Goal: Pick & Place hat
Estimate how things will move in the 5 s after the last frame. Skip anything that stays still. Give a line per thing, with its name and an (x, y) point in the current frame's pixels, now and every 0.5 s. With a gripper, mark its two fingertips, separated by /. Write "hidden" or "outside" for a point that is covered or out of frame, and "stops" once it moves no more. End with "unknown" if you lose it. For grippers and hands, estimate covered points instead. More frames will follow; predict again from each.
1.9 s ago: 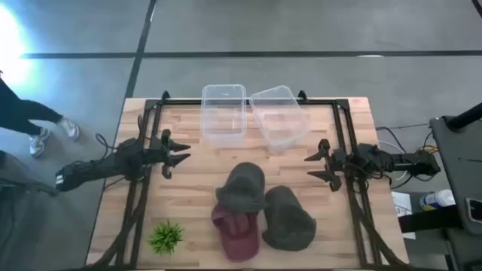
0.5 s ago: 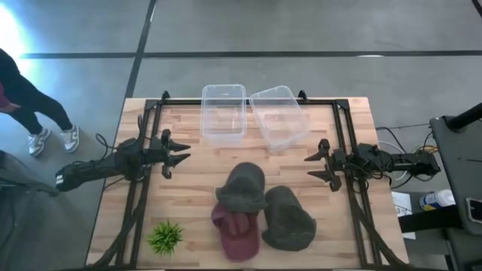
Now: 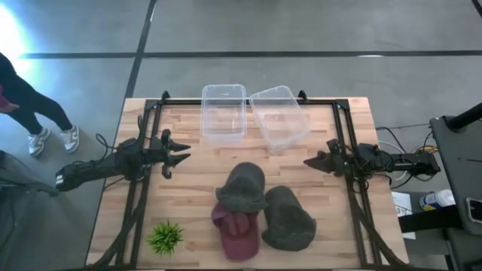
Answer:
maroon baseball cap: (236, 230) (236, 230) (236, 230) (236, 230) (236, 230) (236, 231) (242, 232) (260, 213) (262, 135) (289, 87) (282, 109)
dark gray baseball cap: (242, 189) (242, 189) (242, 189) (242, 189) (242, 189) (238, 190) (238, 188) (247, 180) (236, 184) stops
robot's right gripper: (307, 164)/(304, 162) (304, 166)/(302, 168) (285, 191)/(289, 190) (256, 221)/(263, 217) (254, 233)/(262, 229) (248, 236)/(254, 233) (258, 227)/(259, 227) (276, 219)/(276, 219) (283, 138)/(283, 138) (299, 107)/(299, 107) (293, 120)/(296, 120)

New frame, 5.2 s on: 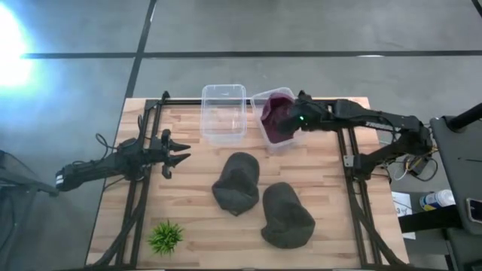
dark gray baseball cap: (236, 184) (236, 184) (229, 184) (210, 182) (194, 178) (193, 189) (193, 193) (193, 197) (198, 197) (210, 182) (227, 134)
robot's left gripper: (190, 148)/(190, 154) (188, 148)/(187, 151) (190, 167)/(188, 167) (191, 191)/(191, 191) (184, 191)/(187, 193) (186, 200)/(186, 205) (193, 183)/(195, 189) (204, 192)/(205, 197) (209, 193)/(211, 198) (211, 181)/(213, 186) (192, 154)/(193, 160)
robot's right gripper: (286, 124)/(294, 121) (269, 183)/(276, 179) (248, 191)/(255, 189) (211, 194)/(216, 193) (227, 174)/(234, 172) (225, 174)/(232, 173) (226, 178)/(233, 177) (220, 187)/(226, 186) (216, 196)/(221, 194) (220, 193)/(220, 193) (244, 125)/(244, 125)

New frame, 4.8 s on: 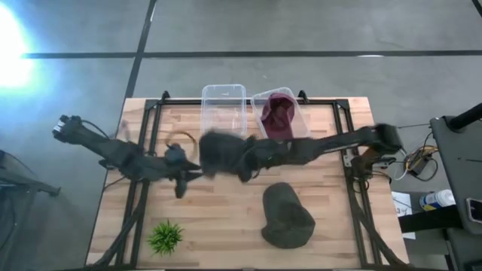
dark gray baseball cap: (223, 154) (233, 105) (230, 118) stops
dark gray baseball cap: (287, 217) (287, 217) (287, 217) (287, 217) (280, 217) (272, 218) (263, 218) (254, 218) (247, 211) (240, 196) (229, 158)
robot's left gripper: (201, 168)/(202, 174) (193, 151)/(194, 157) (200, 159)/(202, 164) (214, 167)/(217, 173) (241, 183)/(242, 188) (237, 173)/(238, 178) (235, 184)/(236, 188) (231, 189)/(234, 191) (228, 197)/(230, 200) (232, 197)/(232, 197) (221, 170)/(221, 170)
robot's right gripper: (230, 166)/(230, 166) (236, 115)/(236, 115) (227, 113)/(234, 110) (266, 179)/(276, 171) (273, 216)/(284, 217) (258, 225)/(265, 218) (259, 221)/(263, 212) (249, 226)/(253, 216) (238, 211)/(243, 202) (238, 213)/(242, 203) (262, 170)/(268, 161)

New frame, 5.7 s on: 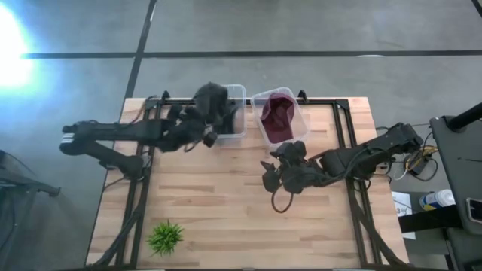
dark gray baseball cap: (213, 105) (222, 111) (226, 114) stops
robot's left gripper: (205, 114)/(205, 114) (225, 115)/(225, 115) (227, 118)/(228, 119) (219, 108)/(223, 112) (211, 115)/(212, 120) (197, 149)/(193, 154) (185, 156)/(182, 160) (193, 170)/(191, 174) (187, 166)/(185, 171) stops
robot's right gripper: (262, 162)/(270, 153) (267, 162)/(276, 155) (271, 168)/(279, 161) (274, 163)/(282, 155) (289, 154)/(293, 143) (280, 177)/(276, 168) (299, 166)/(297, 158) (297, 177)/(298, 169) stops

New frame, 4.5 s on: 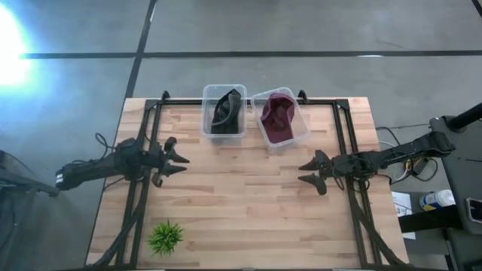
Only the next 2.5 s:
robot's right gripper: (298, 178)/(298, 170) (298, 178)/(298, 170) (303, 171)/(302, 161) (308, 177)/(305, 166) stops

